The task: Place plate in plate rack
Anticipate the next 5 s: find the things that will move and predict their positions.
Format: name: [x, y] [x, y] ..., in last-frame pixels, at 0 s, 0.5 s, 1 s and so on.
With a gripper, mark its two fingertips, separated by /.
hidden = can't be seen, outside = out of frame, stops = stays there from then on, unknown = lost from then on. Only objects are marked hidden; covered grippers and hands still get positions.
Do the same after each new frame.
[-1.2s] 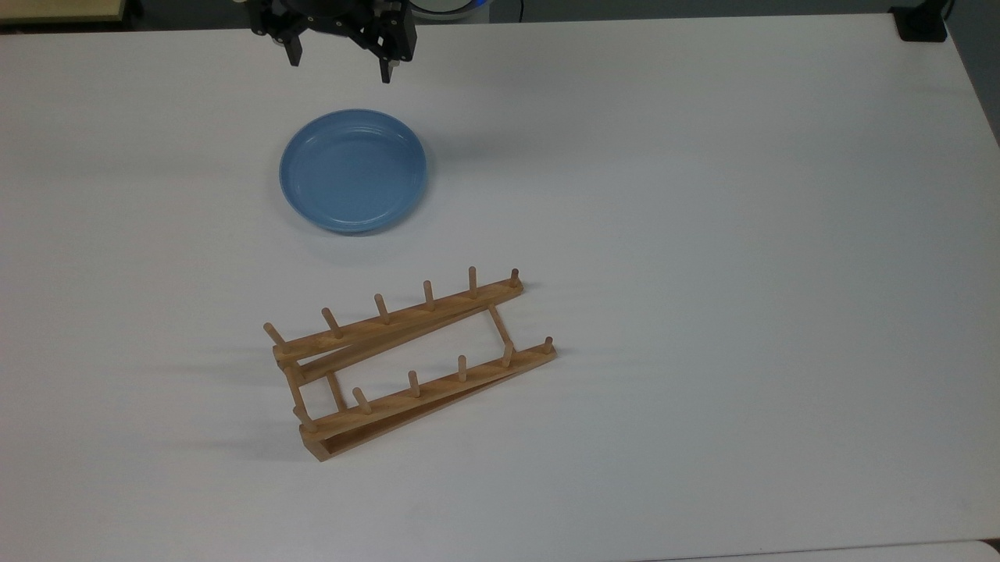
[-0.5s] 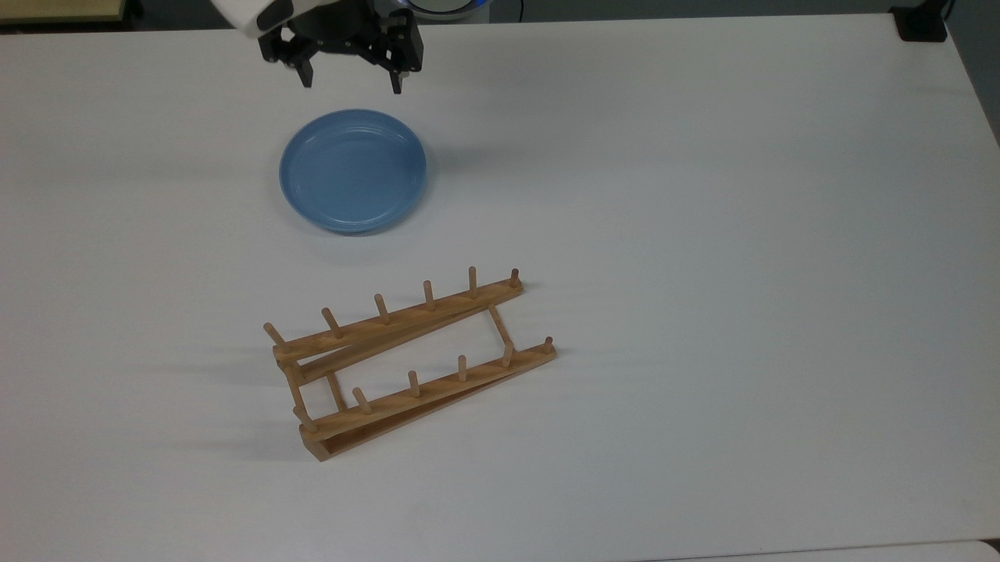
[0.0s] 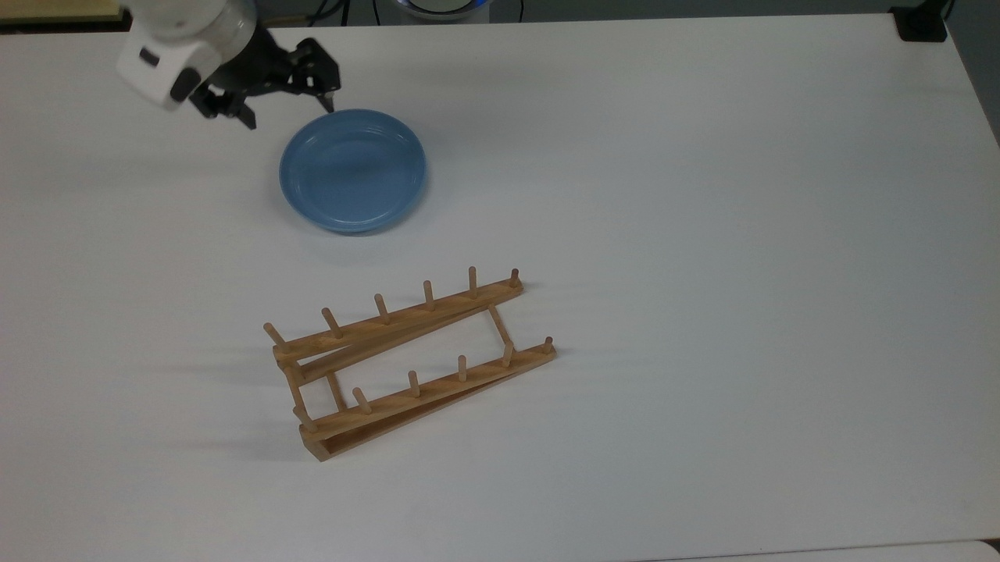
blue plate: [353, 172] [353, 172] [353, 172] [358, 171] [368, 187] [354, 171] [380, 173] [448, 198] [491, 234] [494, 257] [494, 270]
gripper: [258, 120]/[329, 106] [257, 181]/[307, 167] [272, 202]/[309, 191] [290, 202]/[312, 196] [300, 201]/[304, 200] [265, 179]/[269, 178] [283, 143]/[288, 143] [366, 132]/[371, 135] [450, 170]/[454, 173] [457, 201]/[460, 203] [461, 221]/[463, 223]

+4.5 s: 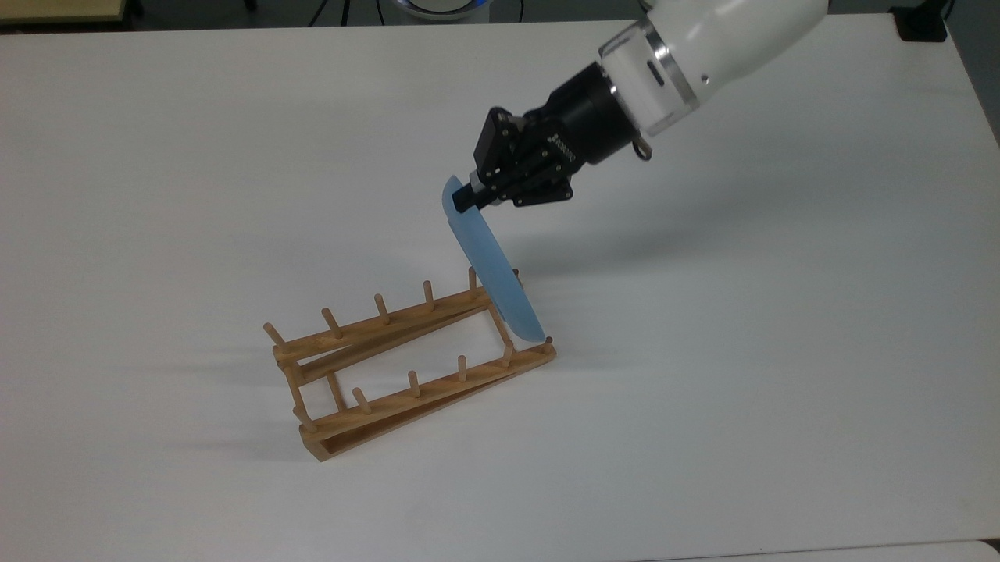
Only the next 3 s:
blue plate: [494, 259] [494, 272] [495, 280] [497, 289] stops
gripper: [457, 204]/[460, 206] [461, 221]/[464, 223] [469, 235]/[471, 237] [465, 235]/[478, 246] [467, 222]/[512, 262] [534, 195]/[607, 230] [530, 129]/[618, 142]

